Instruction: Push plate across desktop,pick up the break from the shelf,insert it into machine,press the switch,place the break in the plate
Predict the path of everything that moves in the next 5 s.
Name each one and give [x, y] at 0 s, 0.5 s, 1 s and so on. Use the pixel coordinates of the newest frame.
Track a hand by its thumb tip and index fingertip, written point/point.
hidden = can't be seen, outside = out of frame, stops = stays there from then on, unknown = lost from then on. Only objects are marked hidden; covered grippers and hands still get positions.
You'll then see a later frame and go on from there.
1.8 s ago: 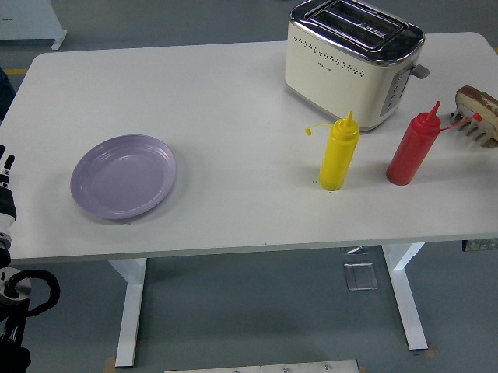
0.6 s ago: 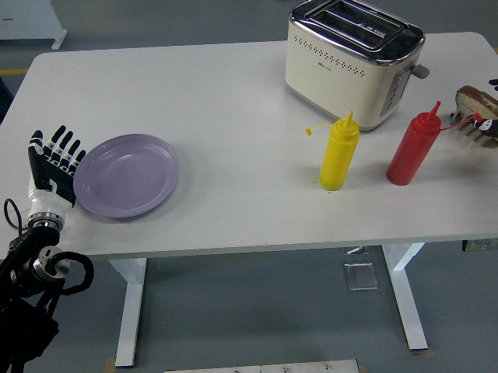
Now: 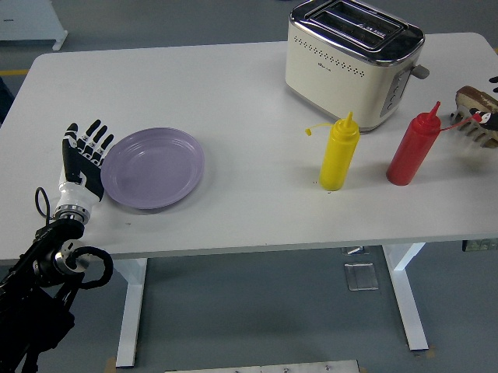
purple plate: [153, 169] [176, 166] [210, 163] [222, 166] [231, 168] [239, 169] [246, 170] stops
slice of bread: [480, 116] [481, 117] [482, 110] [480, 59] [474, 15] [440, 0] [392, 0] [365, 0] [359, 5] [363, 12] [356, 18]
left robot hand: [74, 124]/[99, 121] [103, 120]/[127, 117] [142, 117]/[165, 116] [156, 116]/[180, 116] [168, 115]/[191, 116] [157, 90]/[182, 89] [106, 54]/[138, 44] [32, 49]/[55, 33] [0, 84]/[0, 65] [0, 96]/[0, 76] [0, 93]/[0, 74]
right robot hand: [470, 110]/[489, 80] [475, 110]/[482, 92] [488, 93]/[496, 78] [494, 45]/[496, 31] [496, 16]/[496, 3] outside outside outside [366, 0]/[372, 0] [370, 0]/[375, 0] [361, 1]/[366, 0]

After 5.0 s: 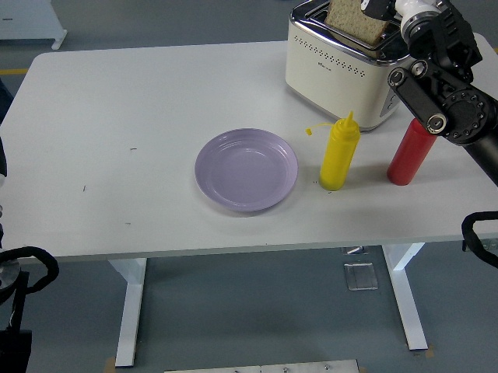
slice of bread: [356, 18] [347, 29] [345, 31] [345, 31] [345, 31] [345, 31] [345, 31] [344, 33] [343, 40] [343, 47] [344, 35]
gray toaster lever: hidden hidden [419, 73] [419, 73] [419, 73] [419, 73] [419, 73] [417, 76] [413, 83] [410, 89] [417, 76]
left robot hand: [0, 93]/[0, 74] [0, 97]/[0, 77] [0, 114]/[0, 95] [0, 137]/[0, 121] [0, 141]/[0, 126] [0, 139]/[0, 124] [0, 137]/[0, 122] stops
right robot hand: [361, 1]/[366, 0] [348, 3]/[358, 0] outside [449, 14]/[444, 6] [444, 30]/[440, 24] [436, 51]/[433, 46] [424, 70]/[421, 65] [418, 74]/[414, 71] [413, 81]/[411, 77] [408, 88]/[407, 84] [423, 76]/[424, 71]

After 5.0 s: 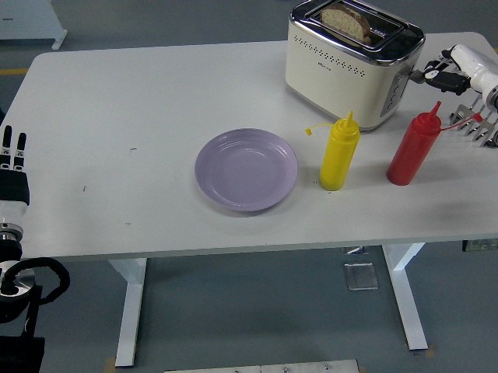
slice of bread: [344, 35] [345, 33] [345, 33] [345, 33] [345, 33] [345, 33] [345, 33] [345, 33] [345, 33] [347, 26] [355, 7]
left robot hand: [0, 135]/[0, 120] [0, 141]/[0, 126] [0, 143]/[0, 128] [0, 141]/[0, 127] [0, 137]/[0, 122] [0, 134]/[0, 119] [0, 129]/[0, 114] [0, 125]/[0, 110] stops
right robot hand: [423, 76]/[424, 71] [468, 37]/[470, 29] [433, 4]/[451, 0] [372, 5]/[381, 0] [344, 12]/[354, 0] [337, 21]/[346, 0] [329, 22]/[340, 1] [328, 21]/[339, 2] [334, 17]/[342, 3] [337, 11]/[345, 2] outside

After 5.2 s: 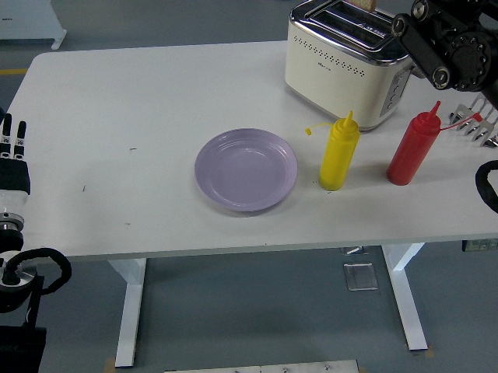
slice of bread: [360, 0] hidden [208, 94] [232, 138] [251, 143] [249, 151] [249, 155] [247, 166] stops
left robot hand: [0, 124]/[0, 109] [0, 127]/[0, 113] [0, 130]/[0, 115] [0, 132]/[6, 117] [0, 129]/[5, 114] [0, 129]/[5, 114] [0, 130]/[6, 115] [0, 129]/[5, 114] [0, 127]/[1, 113] [0, 124]/[0, 110] [0, 120]/[0, 106]
right robot hand: outside outside [193, 54]/[187, 42] [216, 104]/[212, 93] [237, 110]/[234, 99] [236, 117]/[233, 107] [238, 123]/[237, 113] [235, 128]/[231, 108] [219, 51]/[228, 31] [353, 57]/[371, 30] outside

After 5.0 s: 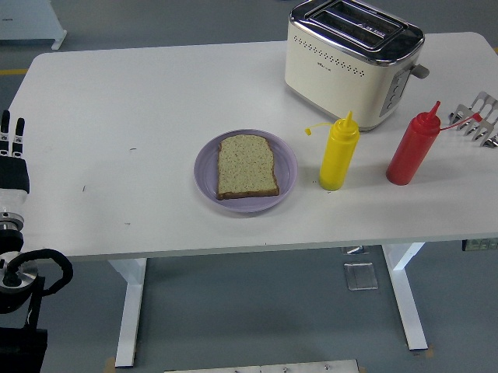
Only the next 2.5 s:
left robot hand: [0, 120]/[0, 106] [0, 120]/[0, 105] [0, 119]/[0, 104] [0, 127]/[0, 112] [0, 134]/[6, 119] [0, 132]/[7, 117]

